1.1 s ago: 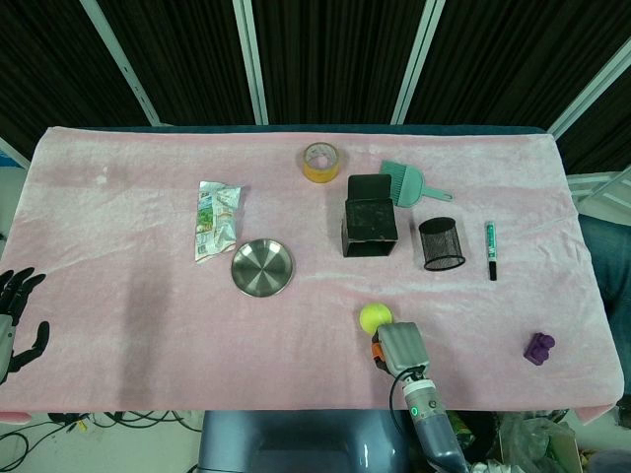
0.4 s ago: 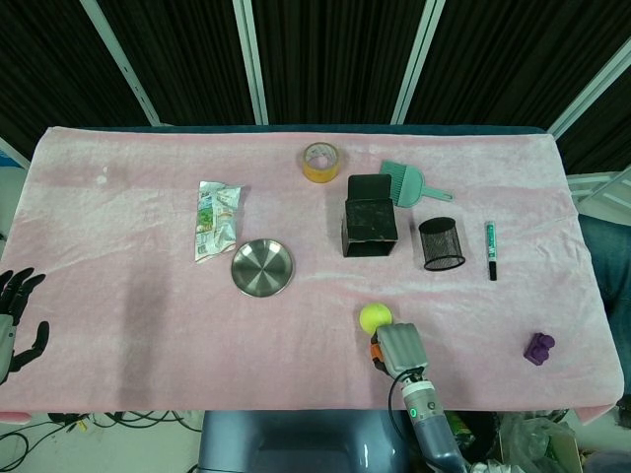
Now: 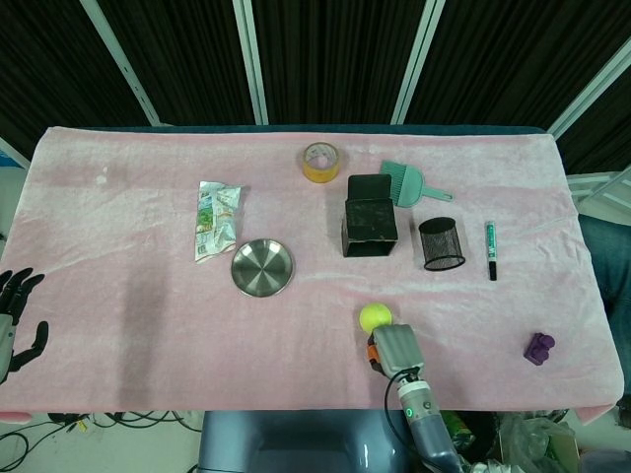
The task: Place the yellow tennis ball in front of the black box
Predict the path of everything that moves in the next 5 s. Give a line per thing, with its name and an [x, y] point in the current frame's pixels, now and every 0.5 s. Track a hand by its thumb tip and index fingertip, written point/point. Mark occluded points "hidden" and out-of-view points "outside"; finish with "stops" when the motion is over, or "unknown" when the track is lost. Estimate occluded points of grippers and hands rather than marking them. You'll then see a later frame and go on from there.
yellow tennis ball: [376, 318] [370, 306] [363, 290] [361, 270] [363, 256] [366, 245] [368, 239] hidden hidden [373, 233] [373, 233]
right robot hand: [374, 346]/[380, 355] [361, 335]/[367, 344] [354, 316]/[359, 326] [353, 292]/[358, 301] [359, 276]/[363, 285] [361, 264]/[365, 274] [359, 259]/[363, 269] [361, 255]/[365, 264] [362, 258]/[366, 268] [368, 273]/[372, 281] [386, 302]/[389, 286]

